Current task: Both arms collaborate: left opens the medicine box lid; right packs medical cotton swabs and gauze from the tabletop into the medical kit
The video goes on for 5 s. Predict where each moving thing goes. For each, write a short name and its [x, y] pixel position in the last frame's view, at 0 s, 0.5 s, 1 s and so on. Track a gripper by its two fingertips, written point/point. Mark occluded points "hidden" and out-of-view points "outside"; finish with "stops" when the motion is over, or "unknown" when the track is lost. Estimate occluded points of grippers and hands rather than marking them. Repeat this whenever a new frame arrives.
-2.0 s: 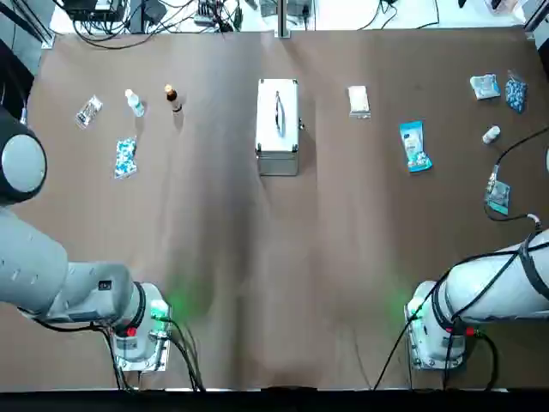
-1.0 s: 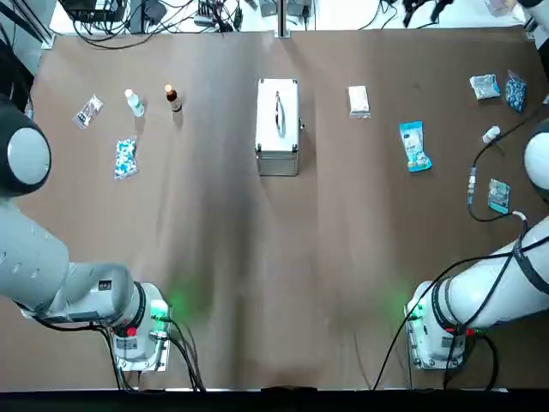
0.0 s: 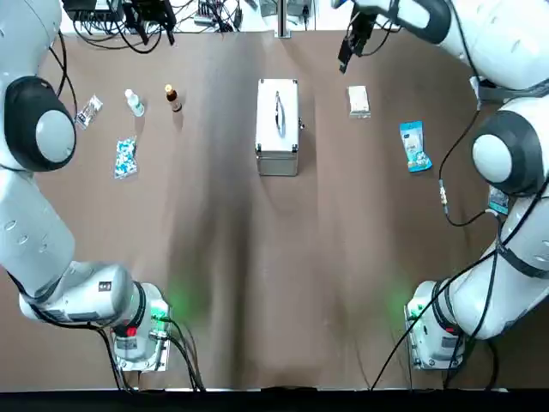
left gripper: [146, 44]/[172, 44] [181, 59]/[206, 59] [215, 78]/[240, 76] [243, 99]/[267, 92] [256, 111]/[280, 104] [264, 111]/[282, 105] [271, 111]/[281, 106] [275, 109]/[279, 106] [272, 107]/[276, 104] [265, 102]/[269, 99] [250, 98]/[254, 95]
right gripper: [342, 72]/[347, 62] [333, 90]/[335, 76] [323, 108]/[322, 89] [314, 122]/[311, 101] [310, 133]/[305, 112] [305, 132]/[302, 114] [302, 130]/[300, 119] stops

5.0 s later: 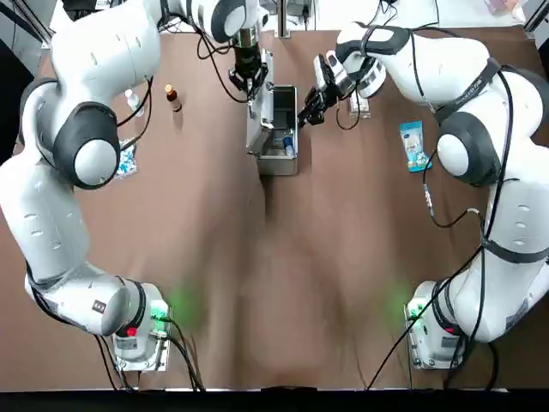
left gripper: [250, 98]/[254, 95] [244, 98]/[249, 95] [228, 98]/[242, 94] [212, 98]/[235, 94] [183, 65]/[211, 60] [161, 40]/[191, 36] outside outside outside outside outside
right gripper: [300, 126]/[299, 122] [300, 126]/[299, 122] [300, 126]/[299, 122] [300, 126]/[299, 122] [301, 129]/[299, 120] [307, 129]/[303, 112] [321, 111]/[315, 88] [340, 75]/[334, 55] [364, 40]/[362, 23] [387, 13]/[382, 4] outside

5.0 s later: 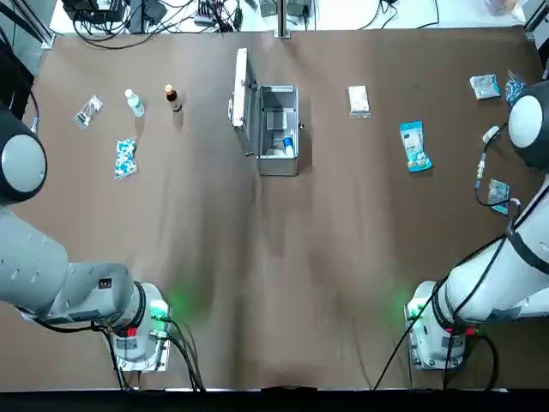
right gripper: outside outside outside [443, 9]/[474, 9] [442, 8]/[474, 9] [441, 7]/[474, 7] [429, 28]/[459, 27] [427, 76]/[453, 80] [416, 120]/[437, 125] [415, 142]/[431, 145] [414, 149]/[426, 152]

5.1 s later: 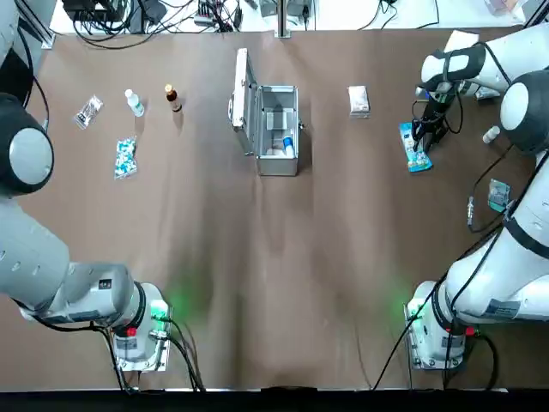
blue cotton swab packet: [415, 147] [415, 144] [386, 111] [355, 77] [316, 91] [286, 110] [278, 132] [275, 137] stops
right gripper: [414, 150]/[425, 153] [418, 149]/[422, 150] [389, 116]/[393, 117] [358, 80]/[362, 82] [318, 96]/[322, 98] [292, 106]/[298, 110] [294, 98]/[309, 106] [331, 83]/[349, 89] [347, 82]/[368, 86] [349, 93]/[370, 94] [352, 102]/[371, 101]

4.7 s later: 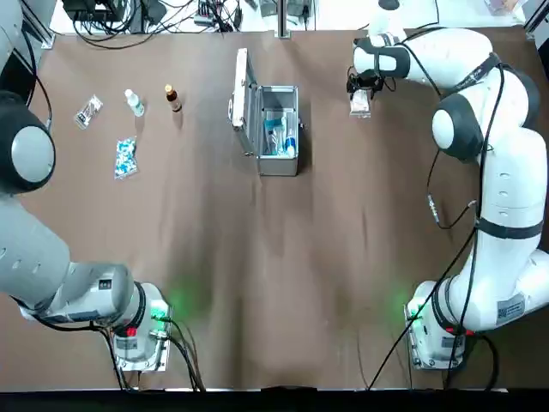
white gauze packet: [359, 101] [362, 102] [341, 92] [319, 82] [297, 94] [282, 116] [278, 131] stops
right gripper: [351, 100]/[371, 100] [352, 104]/[370, 103] [334, 91]/[350, 92] [314, 77]/[329, 81] [293, 88]/[307, 92] [276, 100]/[295, 106] [283, 92]/[306, 100] [321, 64]/[343, 74] [395, 25]/[413, 36] [444, 0]/[460, 11] outside

